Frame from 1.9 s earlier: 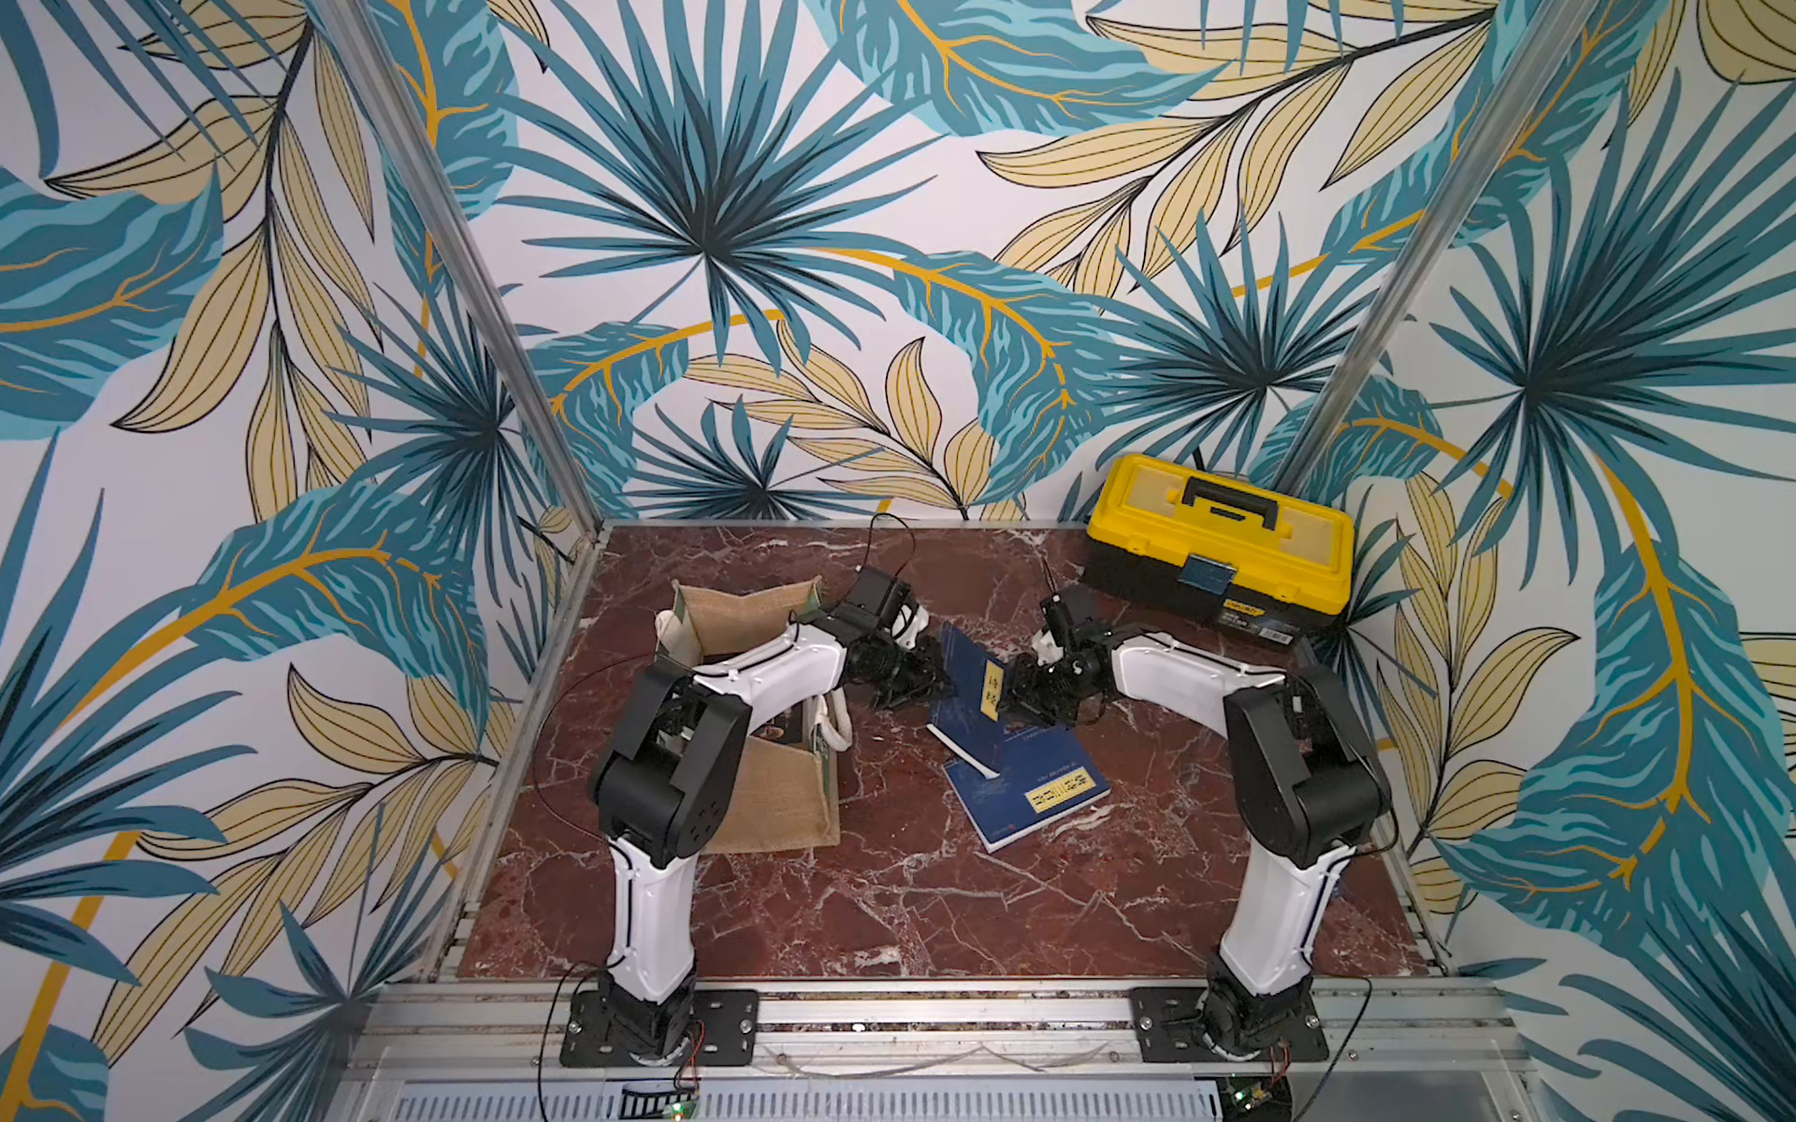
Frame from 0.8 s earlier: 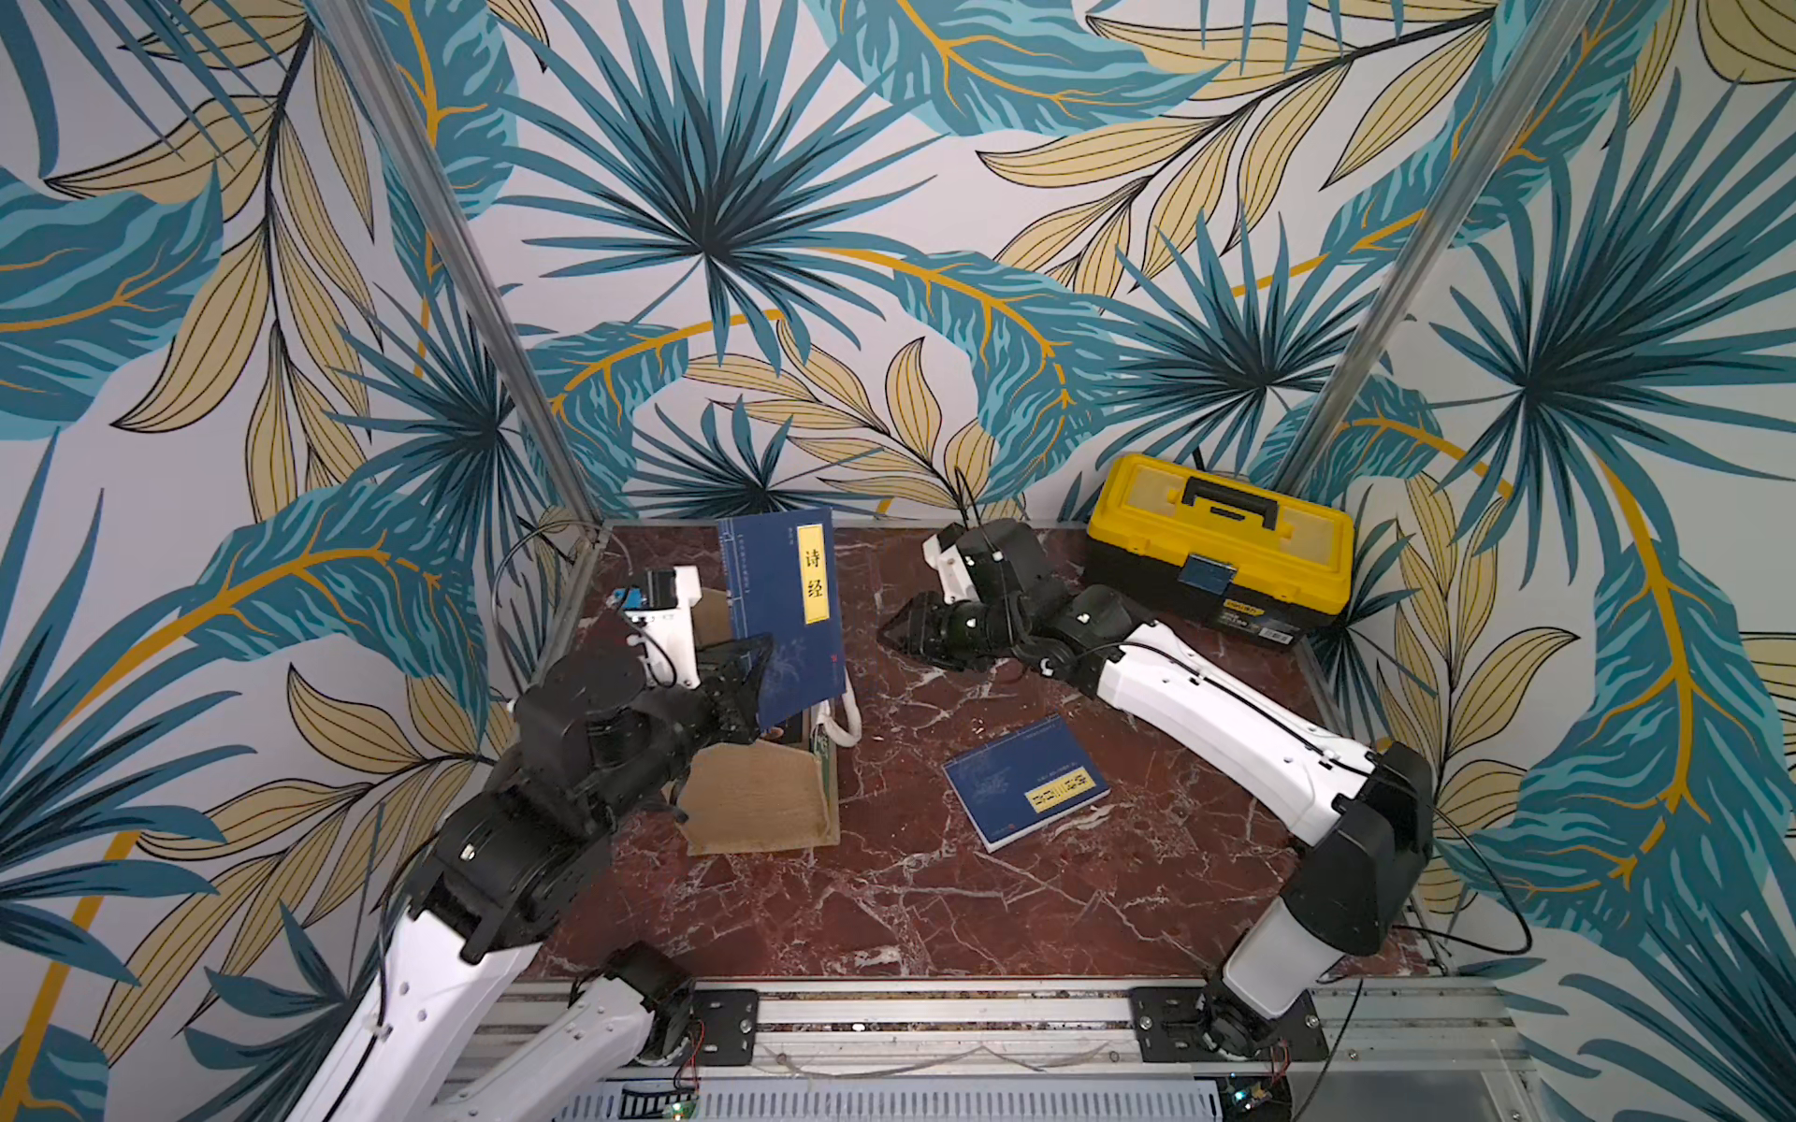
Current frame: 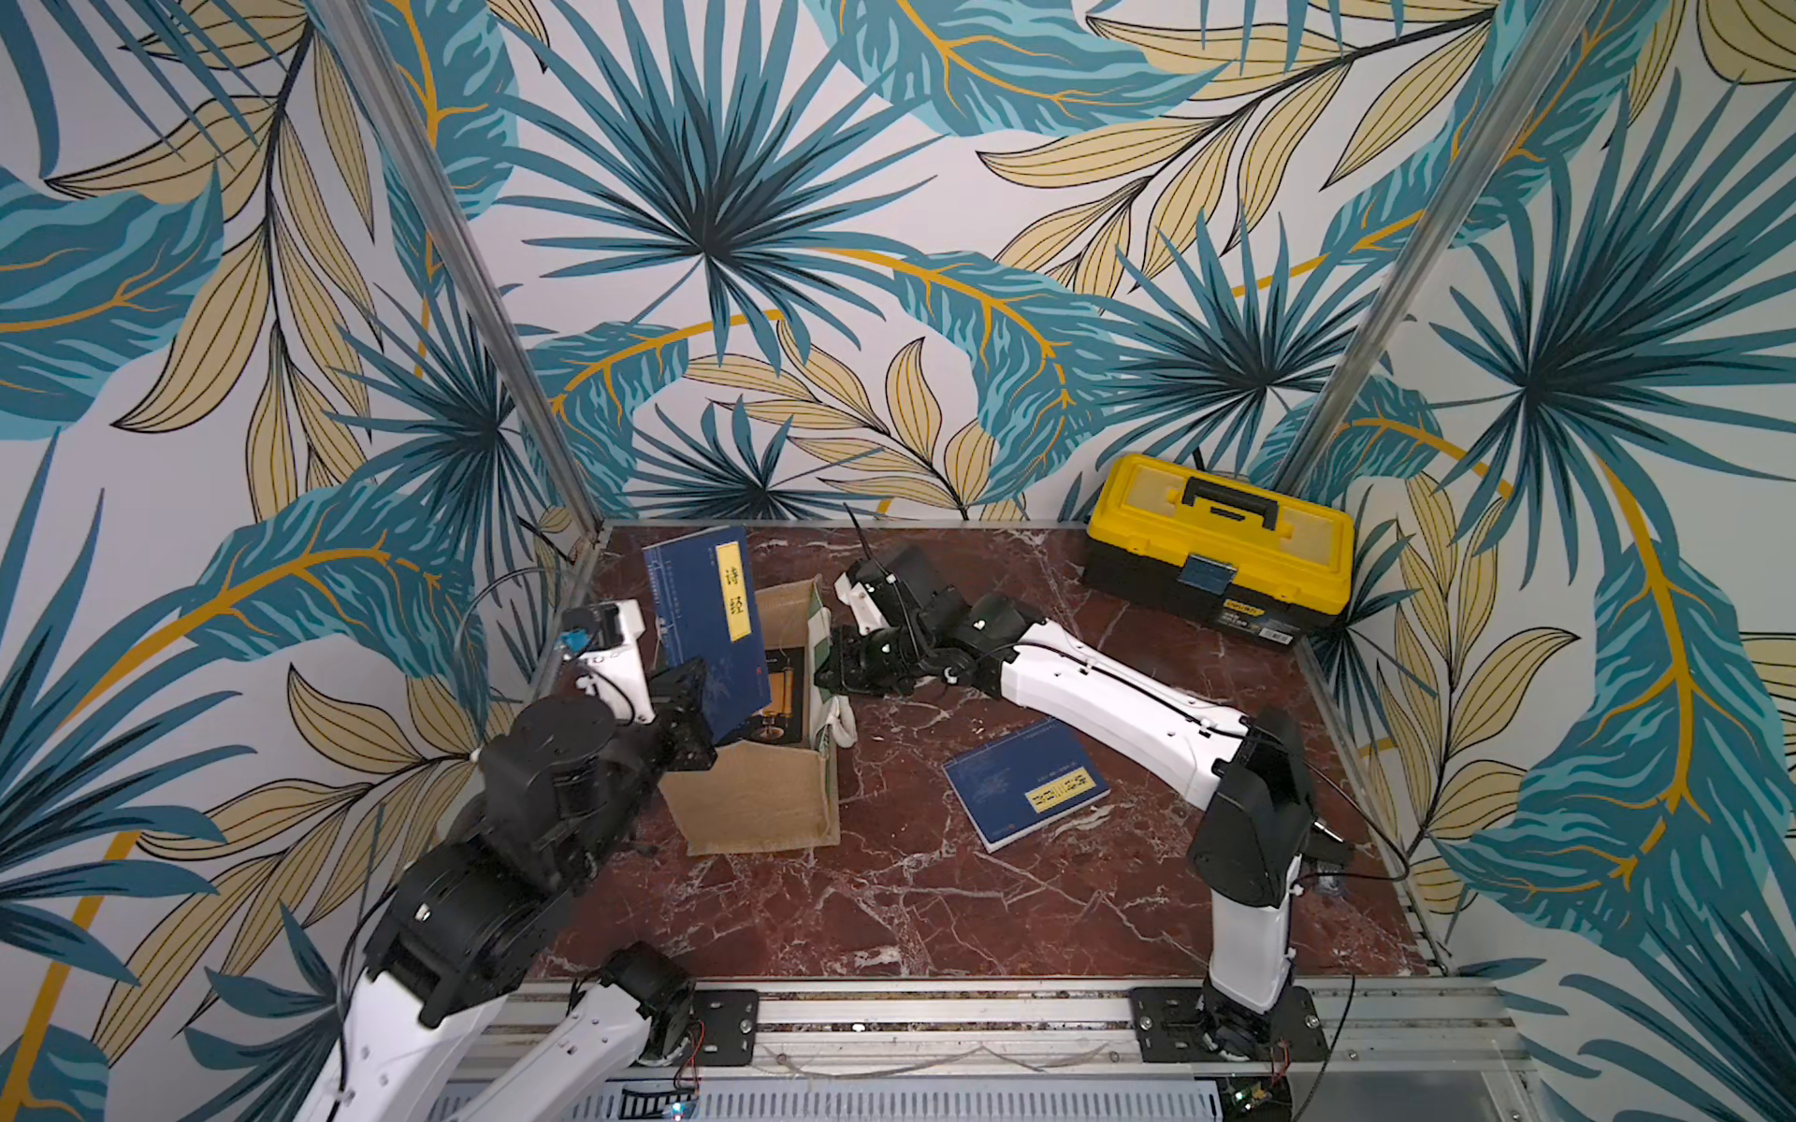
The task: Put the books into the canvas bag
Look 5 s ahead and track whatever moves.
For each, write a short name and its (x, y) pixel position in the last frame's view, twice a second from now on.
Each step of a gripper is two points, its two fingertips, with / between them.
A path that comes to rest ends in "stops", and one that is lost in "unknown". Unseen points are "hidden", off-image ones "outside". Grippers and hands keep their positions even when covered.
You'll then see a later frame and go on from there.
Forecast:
blue book with yellow label: (707, 634) (772, 646) (776, 663) (779, 678) (774, 689) (767, 695) stops
robot's left gripper: (699, 662)/(705, 661) (748, 649)/(753, 649) (756, 672)/(760, 671) (758, 697)/(762, 695) (750, 710)/(754, 709) (720, 722)/(751, 711) (695, 676)/(729, 667) (787, 673)/(822, 671) (927, 684)/(961, 691) (975, 715)/(1009, 724) (979, 739)/(1012, 745)
robot's right gripper: (816, 679)/(818, 679) (826, 678)/(827, 678) (828, 678)/(829, 678) (834, 678)/(835, 678) (834, 678)/(836, 678) (832, 672)/(840, 673) (847, 663)/(862, 664) (944, 701)/(967, 705) (1035, 777)/(1063, 788) (1041, 804)/(1068, 821) (1036, 788)/(1057, 803)

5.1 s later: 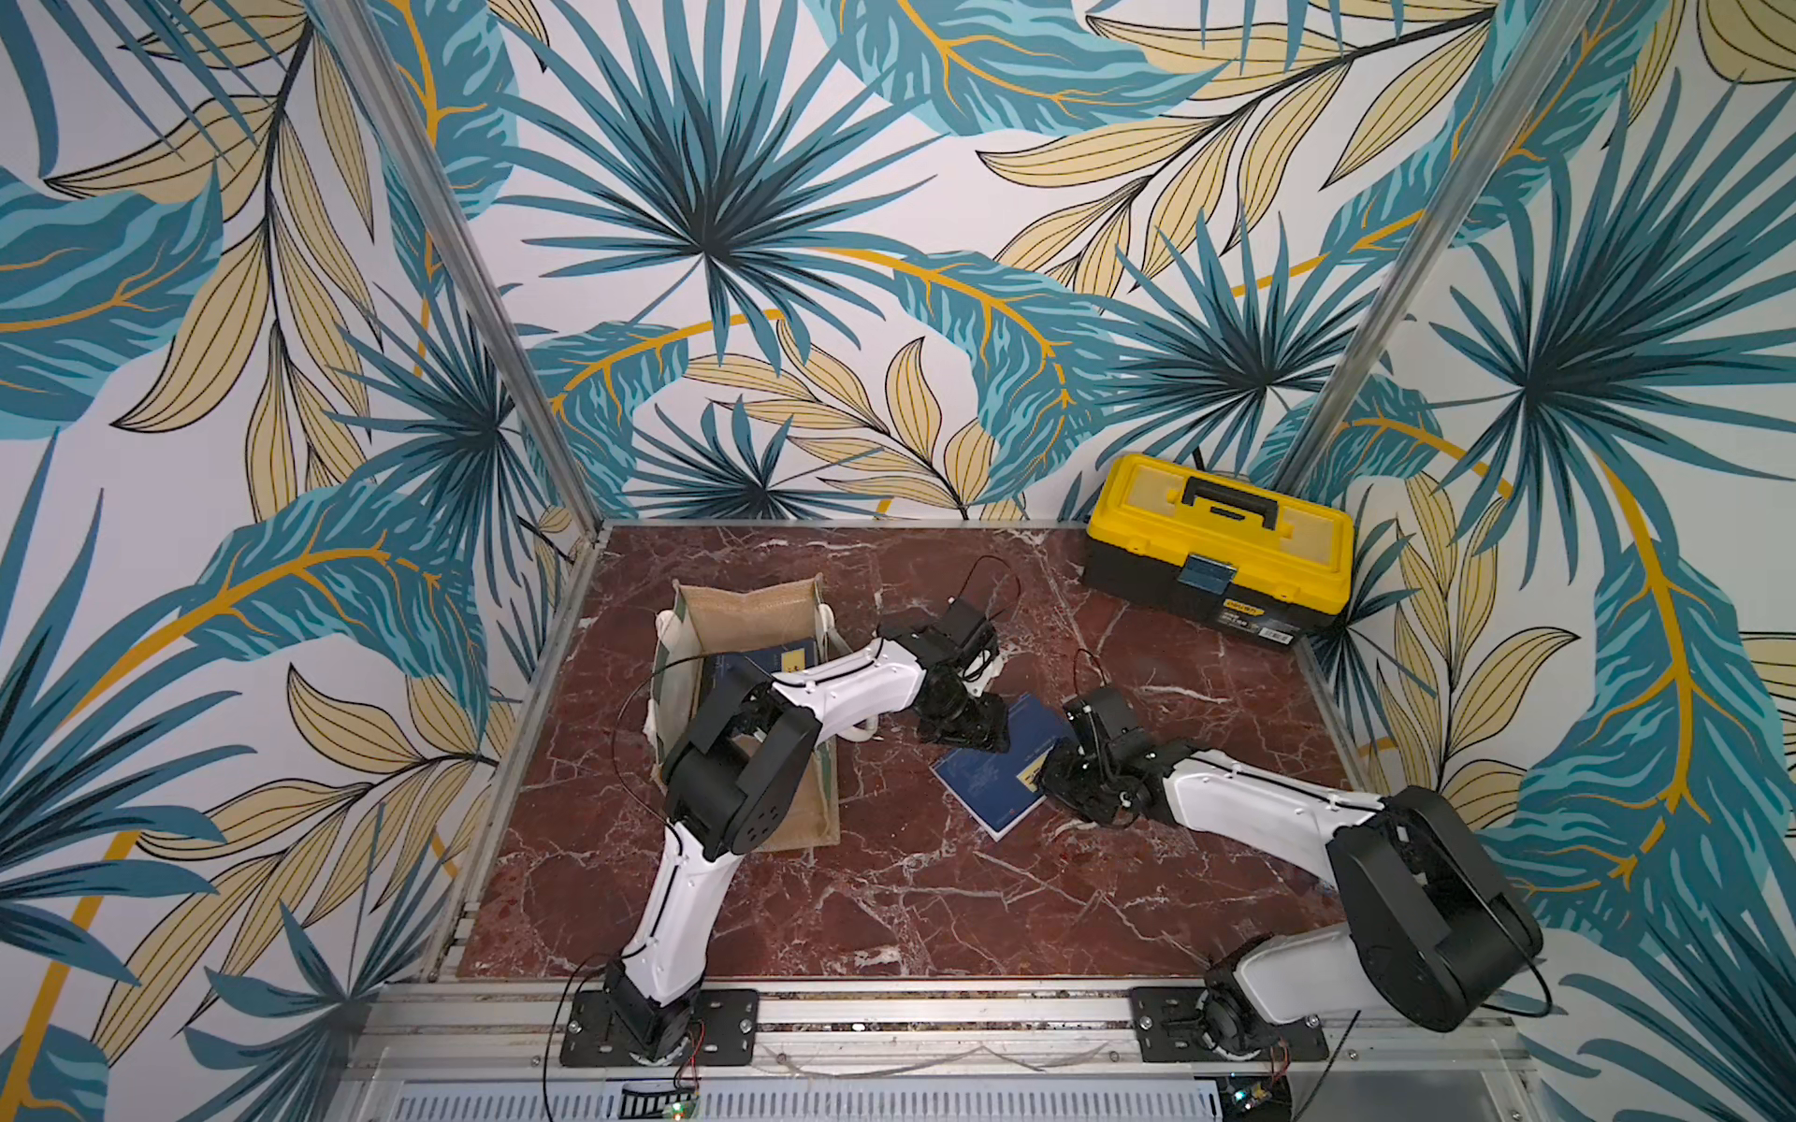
blue book with yellow label: (1010, 766) (992, 760) (987, 760) (985, 760) (990, 759) (1000, 756) (998, 738) (950, 692) (789, 638) (652, 674) (659, 679)
robot's left gripper: (975, 745)/(1008, 749) (994, 783)/(1025, 779) (948, 733)/(978, 726) (939, 746)/(969, 739) (948, 755)/(973, 747) (974, 750)/(991, 745) (989, 748)/(993, 747) (948, 702)/(953, 702) (783, 661)/(788, 663) (640, 712)/(647, 712) (653, 714)/(660, 714)
robot's right gripper: (1036, 781)/(1054, 794) (1028, 768)/(1037, 773) (1028, 769)/(1037, 773) (1024, 763)/(1033, 767) (1028, 762)/(1037, 766) (1030, 762)/(1039, 765) (1032, 766)/(1042, 770) (1040, 713)/(1057, 722) (948, 638)/(969, 644) (827, 625)/(849, 629) (804, 656)/(815, 657)

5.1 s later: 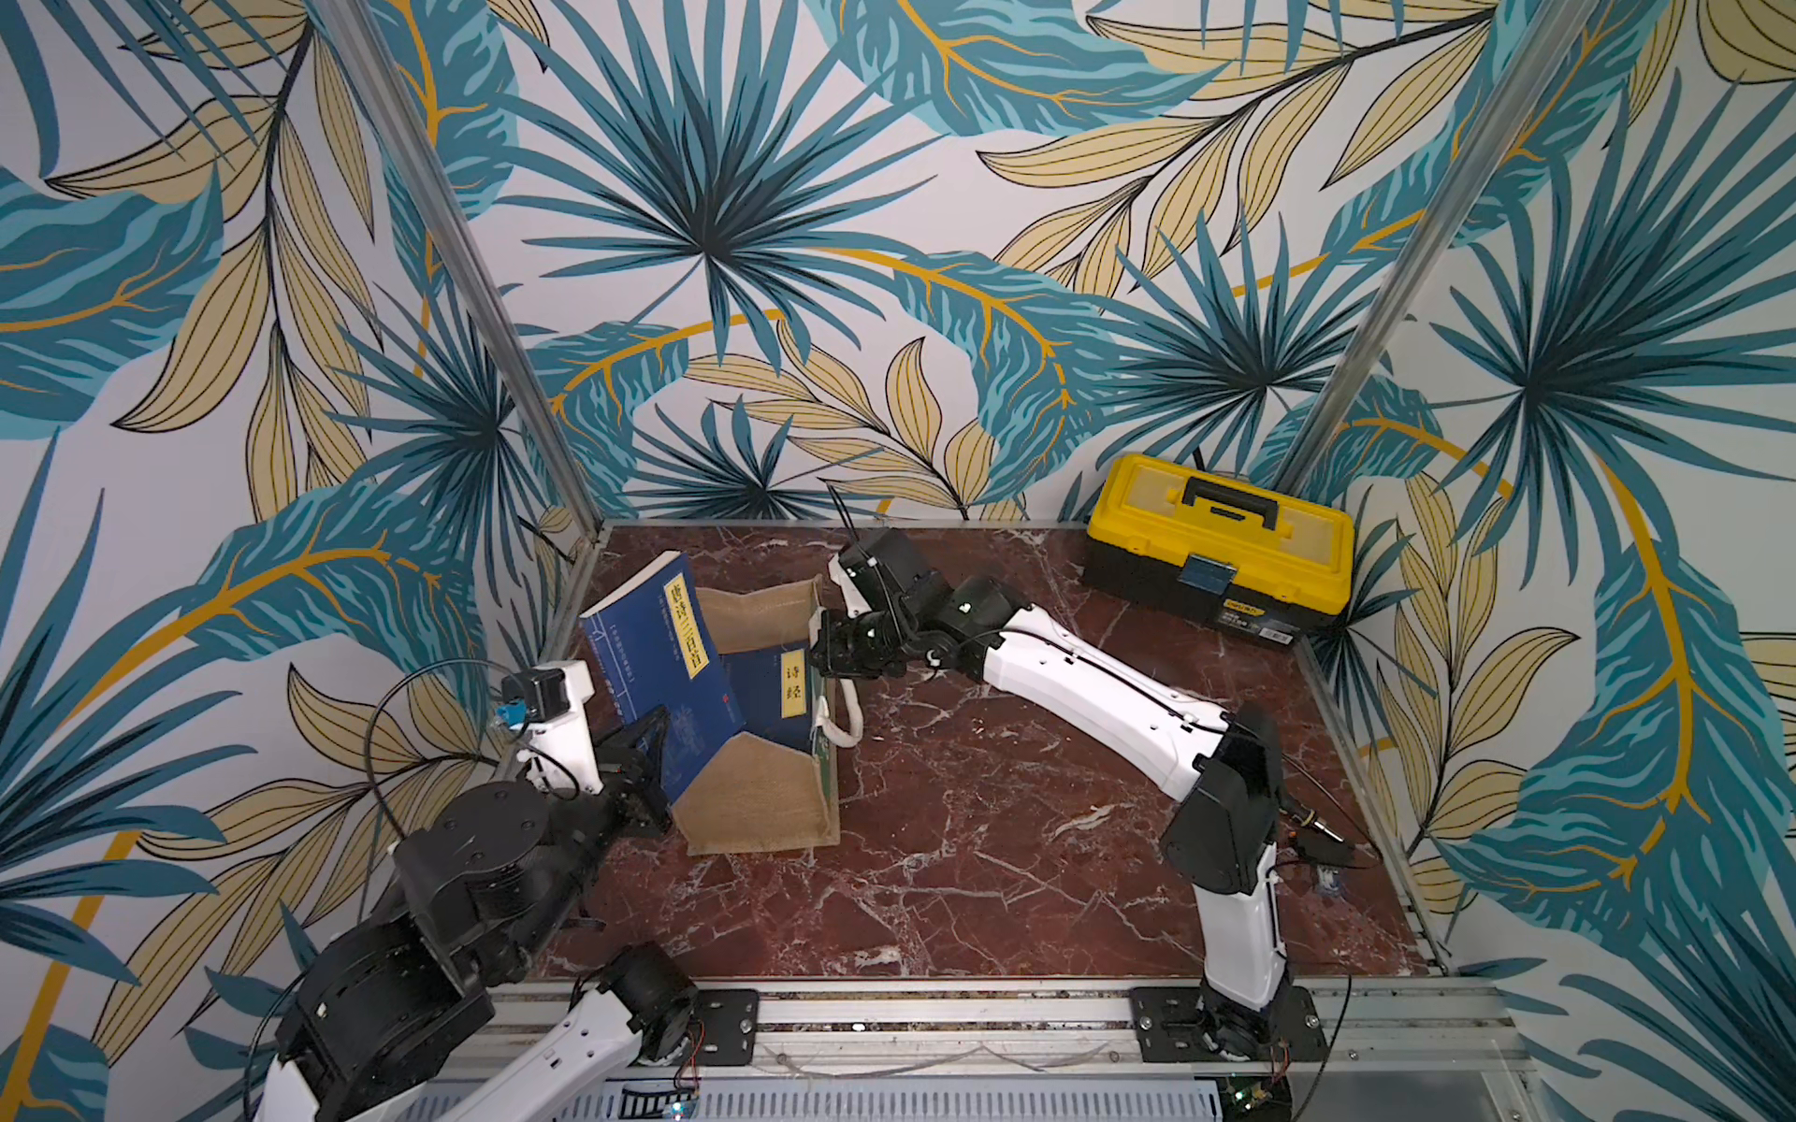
blue book with yellow label: (662, 679) (722, 645) (757, 633) (765, 668) (766, 687) (757, 695) (752, 698) (752, 698) (752, 698) (760, 696) (777, 693)
robot's left gripper: (663, 709)/(670, 709) (751, 659)/(758, 660) (751, 650)/(757, 649) (758, 692)/(763, 691) (758, 700)/(763, 698) (721, 674)/(756, 668) (626, 636)/(699, 631) (563, 677)/(654, 663) (553, 717)/(631, 690) (622, 695)/(692, 682) (638, 671)/(708, 664)
robot's right gripper: (810, 658)/(816, 659) (834, 661)/(835, 661) (844, 659)/(844, 660) (837, 661)/(838, 661) (832, 662)/(833, 662) (830, 648)/(856, 647) (974, 641)/(1029, 639) (1124, 669)/(1211, 677) (1171, 707)/(1251, 721) (1169, 684)/(1243, 702) (1160, 676)/(1232, 692)

